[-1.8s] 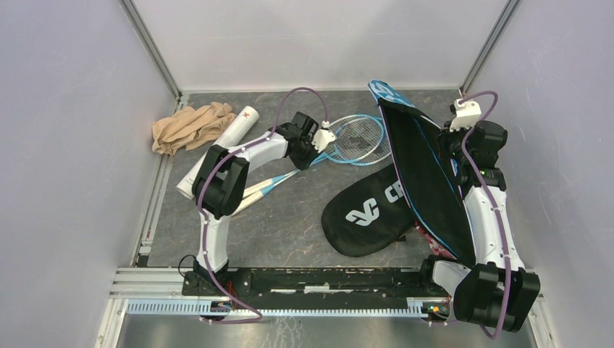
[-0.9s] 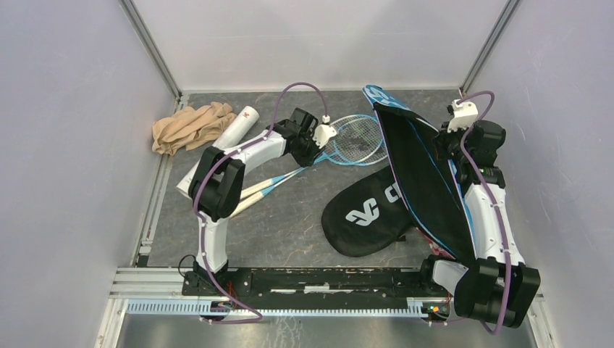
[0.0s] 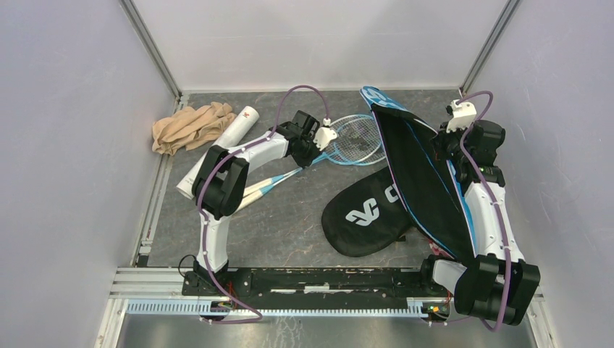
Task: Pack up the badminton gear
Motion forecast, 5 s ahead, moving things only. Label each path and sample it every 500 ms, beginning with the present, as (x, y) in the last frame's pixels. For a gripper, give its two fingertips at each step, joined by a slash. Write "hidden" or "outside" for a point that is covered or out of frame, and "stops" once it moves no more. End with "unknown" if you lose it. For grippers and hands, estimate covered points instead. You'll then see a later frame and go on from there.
blue badminton racket: (310, 165) (300, 160) (302, 159) (298, 157) (295, 155) (301, 158) (306, 161) (321, 169) (337, 176) (356, 183) (365, 195)
robot's left gripper: (310, 164)/(310, 164) (308, 155)/(308, 155) (309, 154)/(309, 154) (307, 154)/(310, 157) (298, 143)/(298, 143) (295, 133)/(295, 133) (307, 157)/(307, 157) (323, 168)/(323, 168) (351, 167)/(351, 167) (362, 171)/(362, 171) (371, 170)/(378, 171)
robot's right gripper: (433, 139)/(433, 139) (432, 140)/(432, 140) (433, 140)/(433, 140) (432, 140)/(432, 140) (439, 134)/(439, 134) (432, 124)/(432, 124) (426, 123)/(426, 123) (416, 128)/(416, 128) (406, 137)/(406, 137) stops

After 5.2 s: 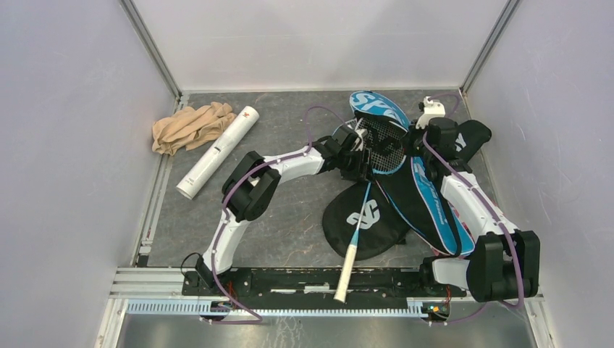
blue badminton racket: (365, 203) (366, 213) (366, 213) (367, 212) (374, 202) (381, 193) (388, 183) (393, 172) (397, 162) (386, 161) (374, 161)
blue and black racket bag: (413, 175) (413, 173) (413, 173) (413, 173) (413, 174) (413, 174) (413, 174) (410, 169) (408, 163) (398, 163) (388, 162)
robot's left gripper: (363, 181)/(375, 182) (359, 194)/(372, 195) (358, 204)/(369, 208) (360, 221)/(367, 225) (367, 228)/(369, 228) (375, 216)/(377, 216) (393, 188)/(394, 187) (402, 166)/(403, 166) (400, 162)/(400, 161) (383, 161)/(384, 161) (374, 147)/(375, 145)
robot's right gripper: (403, 139)/(403, 139) (405, 137)/(405, 137) (404, 138)/(404, 138) (404, 138)/(404, 138) (404, 138)/(404, 138) (405, 142)/(405, 142) (400, 146)/(400, 146) (398, 144)/(398, 144) (390, 145)/(390, 145) (381, 140)/(381, 140) (374, 132)/(374, 132)

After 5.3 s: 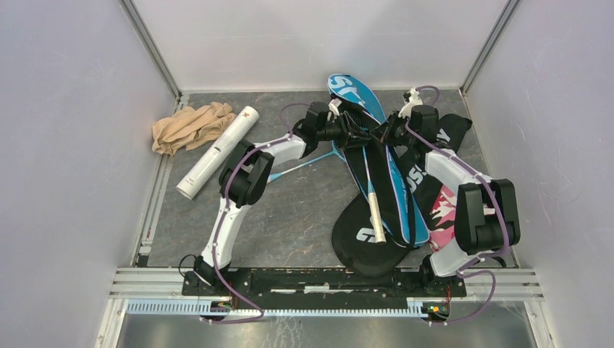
blue badminton racket: (366, 161) (366, 159) (368, 159) (373, 158) (379, 157) (382, 156) hidden hidden (386, 158) (390, 155) (394, 152)
blue and black racket bag: (381, 162) (381, 161) (382, 160) (385, 160) (388, 159) (387, 159) (386, 161) (386, 162) (387, 163) (393, 163) (398, 163)
robot's left gripper: (368, 144)/(372, 139) (365, 172)/(372, 168) (368, 183)/(375, 181) (378, 178)/(378, 178) (386, 178)/(386, 178) (391, 176)/(391, 176) (396, 175)/(398, 173) (395, 175)/(398, 172) (381, 184)/(390, 179) (349, 168)/(357, 172) (288, 151)/(298, 165)
robot's right gripper: (373, 132)/(373, 132) (377, 130)/(377, 130) (377, 130)/(377, 130) (378, 136)/(378, 136) (377, 137)/(377, 137) (377, 137)/(377, 137) (377, 135)/(377, 135) (377, 137)/(377, 137) (384, 133)/(384, 133) (398, 129)/(398, 129) (403, 133)/(403, 133)

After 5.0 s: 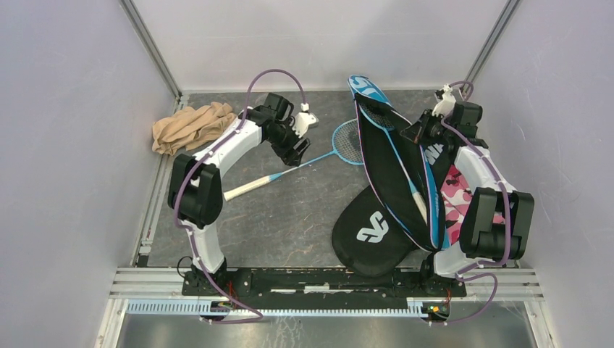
blue badminton racket: (394, 152) (398, 154) (402, 154) (404, 154) (407, 153) (414, 150) (414, 146) hidden hidden hidden hidden
blue badminton racket: (309, 162) (309, 162) (309, 162) (309, 162) (309, 163) (301, 161) (298, 161) (307, 166) (320, 173) (334, 180) (356, 181)
blue and black racket bag: (398, 163) (402, 165) (405, 165) (408, 165) (411, 164) (416, 163) (412, 161) (405, 161) (400, 164) (394, 167) (395, 168)
robot's left gripper: (289, 151)/(299, 165) (293, 150)/(300, 165) (322, 147)/(326, 159) (323, 157)/(324, 160) (318, 161)/(318, 161) (308, 153)/(308, 153) (299, 152)/(299, 152) (317, 168)/(317, 168) (330, 170)/(330, 170) (345, 173)/(345, 173) (368, 168)/(368, 168)
robot's right gripper: (403, 133)/(403, 133) (410, 135)/(410, 135) (417, 135)/(417, 135) (419, 135)/(419, 135) (420, 134)/(420, 134) (426, 129)/(426, 129) (431, 125)/(431, 125) (411, 125)/(411, 125) (399, 128)/(399, 128) (393, 135)/(393, 135) (391, 137)/(391, 137)

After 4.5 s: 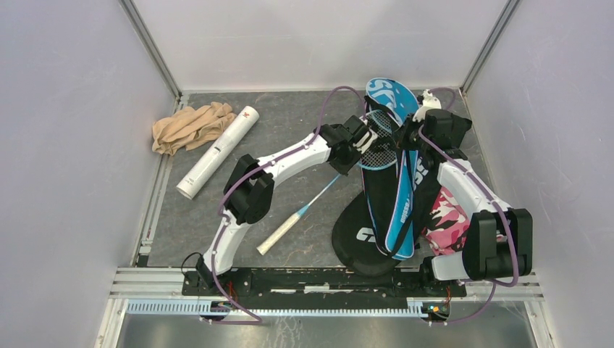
blue badminton racket: (334, 180) (356, 181) (365, 186) (367, 195) (369, 204) (369, 206) (369, 206) (370, 207) (371, 206) (370, 197) (382, 178)
robot's left gripper: (344, 173)/(344, 173) (368, 168)/(368, 168) (376, 172)/(381, 174) (361, 192)/(373, 196) (360, 203)/(369, 205) (360, 204)/(369, 209) (364, 222)/(371, 228) (371, 222)/(375, 225) (373, 224)/(374, 224) (371, 214)/(372, 213) (385, 188)/(386, 187)

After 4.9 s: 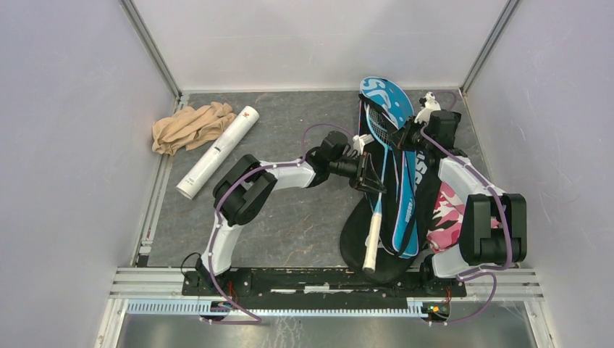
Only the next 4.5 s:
blue badminton racket: hidden hidden hidden hidden hidden (387, 157) (380, 163) (371, 172) (365, 176) (362, 177)
blue badminton racket: (382, 180) (387, 165) (391, 154) (391, 154) (392, 157) (386, 156) (379, 163) (371, 172) (365, 176) (362, 177)
blue and black racket bag: (391, 166) (391, 165) (391, 163) (391, 164) (392, 166) (390, 165) (385, 171) (375, 178) (369, 183) (366, 184)
robot's left gripper: (384, 191)/(385, 191) (392, 172)/(394, 171) (394, 170)/(395, 169) (397, 171)/(399, 170) (386, 175)/(395, 172) (361, 156)/(370, 164) (313, 120)/(321, 144) (306, 134)/(305, 159) (317, 144)/(315, 168) (314, 154)/(314, 160)
robot's right gripper: (390, 137)/(390, 137) (389, 138)/(389, 138) (389, 136)/(389, 136) (389, 135)/(389, 135) (393, 135)/(393, 135) (387, 128)/(387, 128) (374, 132)/(374, 132) (365, 147)/(365, 147) (363, 155)/(363, 155) (362, 154)/(362, 154)

